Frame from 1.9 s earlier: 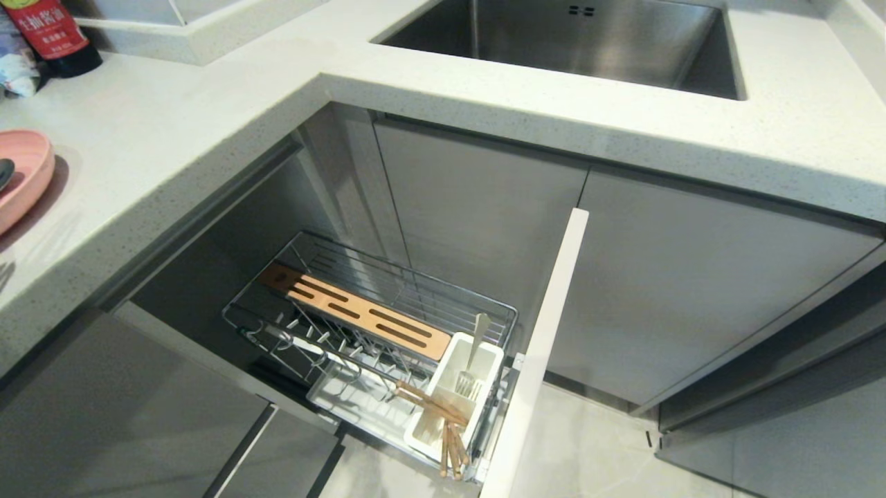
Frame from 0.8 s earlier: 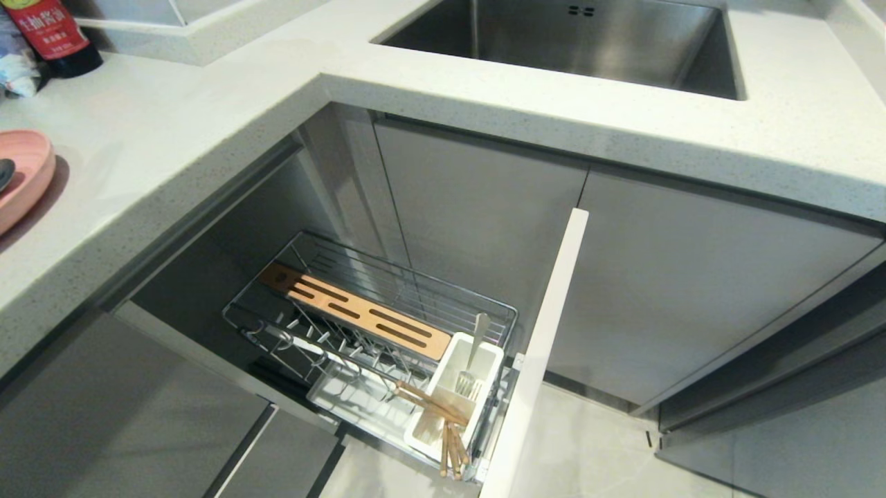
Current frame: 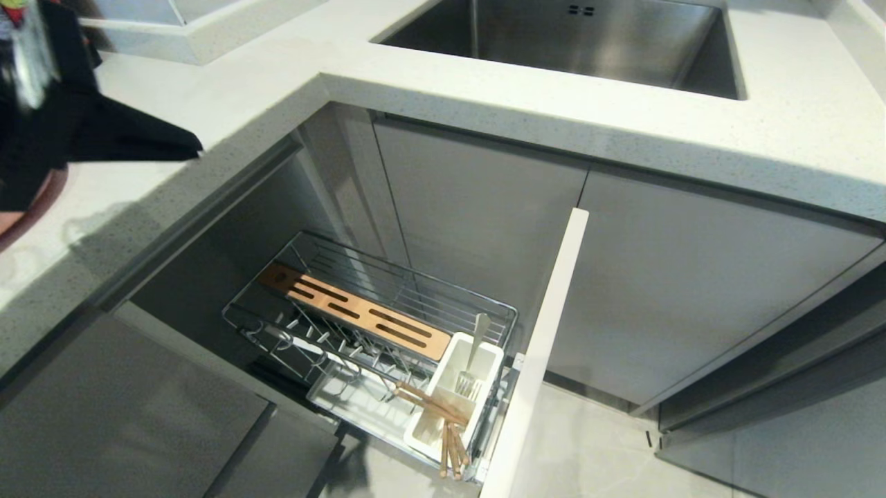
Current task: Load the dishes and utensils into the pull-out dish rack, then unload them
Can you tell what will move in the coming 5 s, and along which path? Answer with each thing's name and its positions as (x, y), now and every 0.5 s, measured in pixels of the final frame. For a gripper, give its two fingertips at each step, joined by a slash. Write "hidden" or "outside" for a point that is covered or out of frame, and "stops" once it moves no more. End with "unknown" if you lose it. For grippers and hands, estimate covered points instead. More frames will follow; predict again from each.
robot's left gripper: (176, 128)/(178, 126) (294, 302)/(327, 294) (334, 360)/(402, 350) (367, 384)/(440, 374) (388, 399)/(464, 388) (388, 399)/(464, 387) (401, 390)/(443, 383) (423, 386)/(424, 386) (420, 380)/(422, 379) (388, 373)/(426, 367) (379, 387)/(444, 377)

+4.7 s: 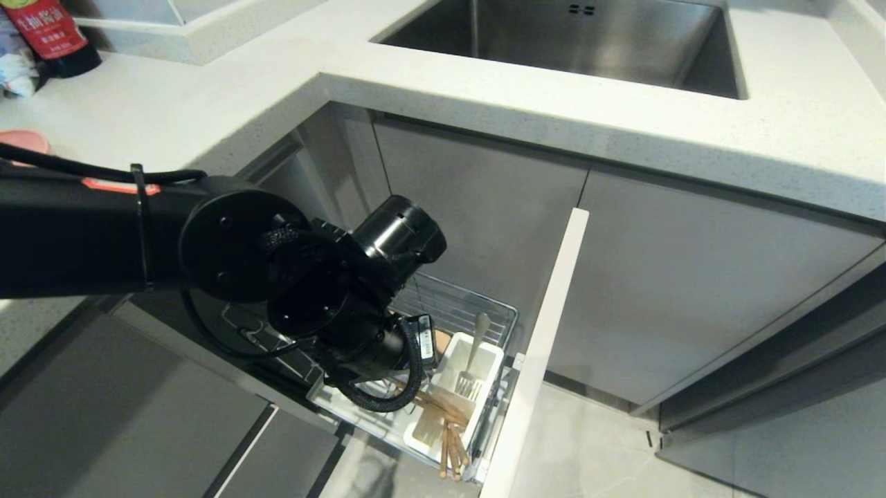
wooden chopstick: (431, 405) (431, 405) (431, 405) (431, 405) (431, 405) (431, 405) (429, 404) (423, 400) (413, 390) (390, 368) (346, 307)
wooden chopstick: (450, 447) (450, 447) (450, 447) (450, 447) (450, 447) (448, 443) (437, 436) (419, 434) stops
robot's left gripper: (382, 376)/(432, 368) (378, 391)/(448, 381) (379, 399)/(455, 387) (380, 400)/(458, 389) (382, 402)/(461, 390) (398, 399)/(444, 393) (418, 397)/(425, 396) (416, 392)/(423, 391) (397, 371)/(404, 370) (367, 352)/(375, 350) (324, 296)/(333, 294)

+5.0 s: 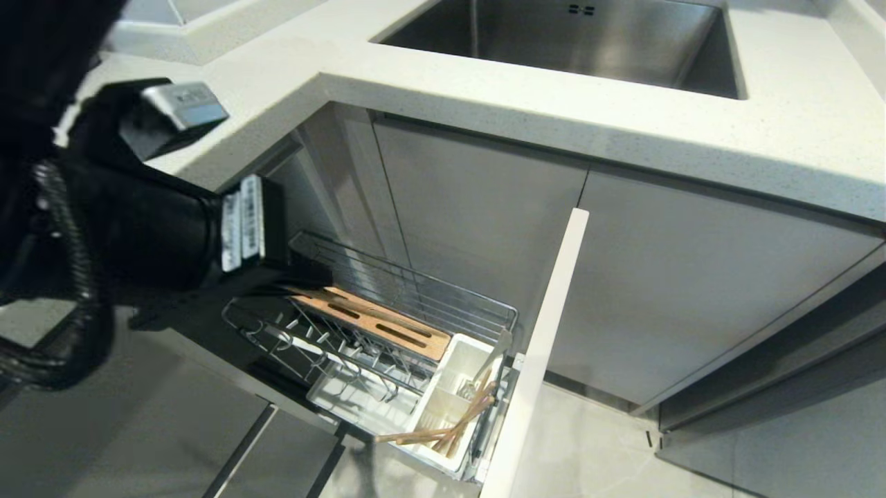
wooden chopstick: (346, 307) (201, 157) (55, 7) (3, 59) hidden hidden hidden hidden hidden hidden hidden
robot's left gripper: (324, 296)/(333, 294) (180, 139)/(187, 131) outside outside outside outside outside outside outside outside outside

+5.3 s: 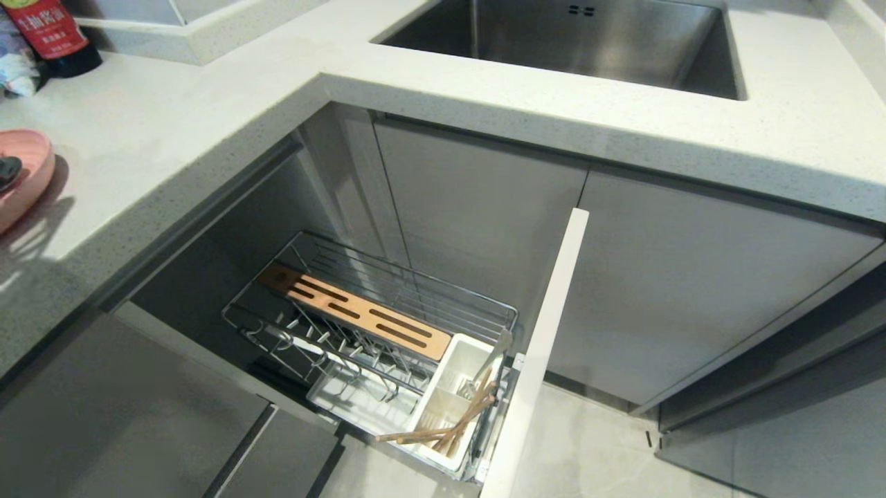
robot's left gripper: outside (230, 162)/(231, 161) (353, 294)/(354, 293) (382, 371)/(422, 380) (384, 394)/(452, 410) (383, 421)/(462, 436) (368, 427)/(451, 439) (368, 427)/(449, 436) (381, 429)/(434, 435) (407, 433)/(409, 433) (403, 434)/(405, 435)

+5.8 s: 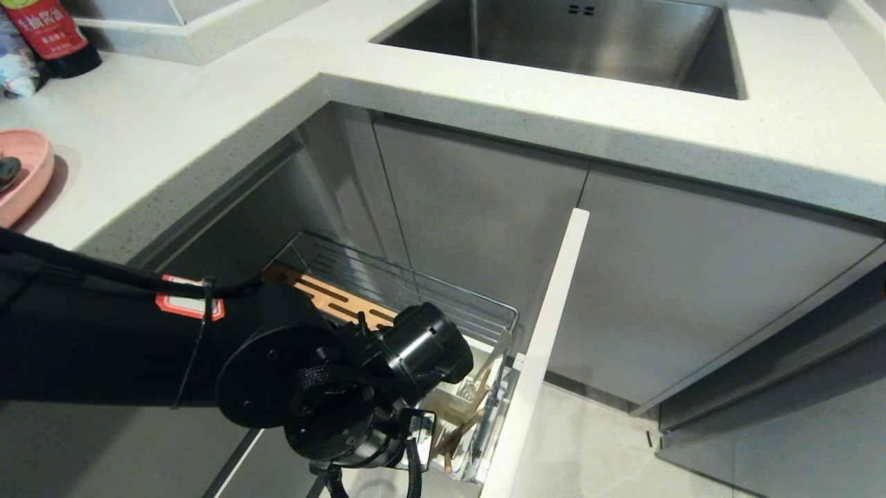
robot's left gripper: (362, 442)/(421, 453) (368, 431)/(442, 439) (352, 441)/(434, 453) (363, 466)/(449, 481) (368, 464)/(451, 475) (363, 467)/(446, 477) (367, 463)/(449, 468) (373, 465)/(453, 463) (375, 466)/(455, 463) (400, 466)/(430, 465) (413, 466)/(419, 466)

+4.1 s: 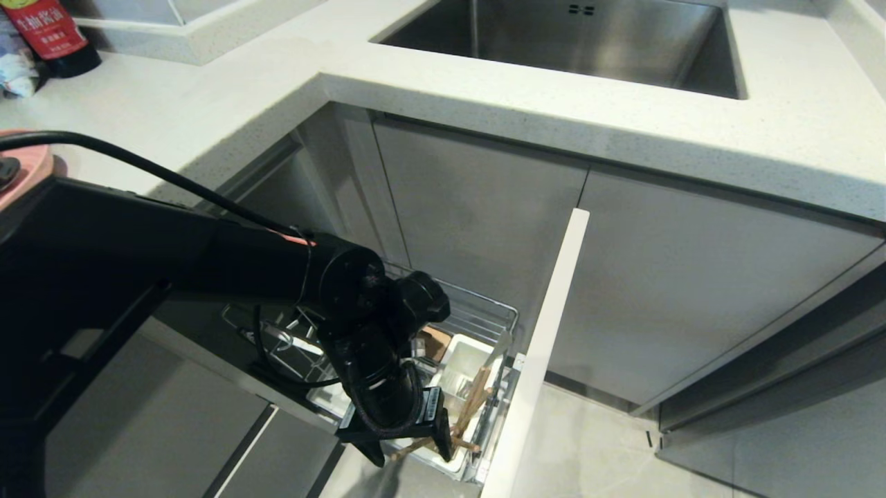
wooden chopstick: (424, 441) (420, 439) (416, 437) (400, 430) (348, 409) (242, 347) (131, 130) hidden hidden hidden hidden
robot's left gripper: (381, 466)/(449, 464) (413, 466)/(418, 466) (410, 467)/(416, 466) (393, 463)/(399, 463) (349, 461)/(356, 461) (249, 416)/(255, 415) (26, 208)/(25, 201) outside outside outside outside

